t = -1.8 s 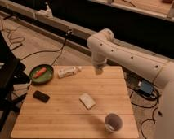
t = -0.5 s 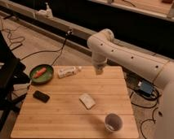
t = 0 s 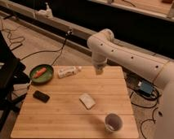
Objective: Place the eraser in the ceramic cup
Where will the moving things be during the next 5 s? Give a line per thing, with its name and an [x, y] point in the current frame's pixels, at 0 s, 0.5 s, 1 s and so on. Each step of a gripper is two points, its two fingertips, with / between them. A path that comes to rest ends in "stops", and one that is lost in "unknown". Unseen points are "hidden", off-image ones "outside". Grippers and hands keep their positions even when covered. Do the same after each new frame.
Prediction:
robot's right gripper: [99, 76]/[97, 71] [99, 76]/[97, 71] [91, 78]/[90, 73] [75, 81]/[75, 79] [64, 92]/[61, 81] [57, 96]/[54, 80] [59, 97]/[56, 82] [54, 103]/[52, 89] [47, 102]/[45, 88] [43, 104]/[42, 91] [43, 101]/[42, 95]

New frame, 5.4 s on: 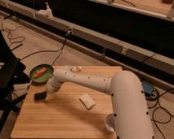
black eraser: [41, 96] [53, 88] [64, 80] [79, 81] [82, 81] [84, 84] [90, 92] [101, 101] [109, 106] [109, 106] [117, 113]
robot's right gripper: [46, 95]/[46, 94] [58, 86]/[58, 85] [70, 81]/[69, 80] [86, 81]/[85, 80] [88, 82]/[88, 81] [90, 83]/[90, 82] [95, 94]/[94, 93] [108, 102]/[107, 101] [114, 107]/[114, 105] [114, 107]/[114, 105] [123, 114]/[123, 112]

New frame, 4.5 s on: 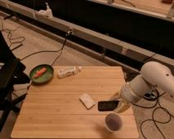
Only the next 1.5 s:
black eraser: [109, 106] [117, 113] [121, 120] [121, 123]
robot's right gripper: [114, 107]/[114, 105] [123, 114]/[123, 112] [129, 125]/[127, 118] [131, 134]/[124, 114]

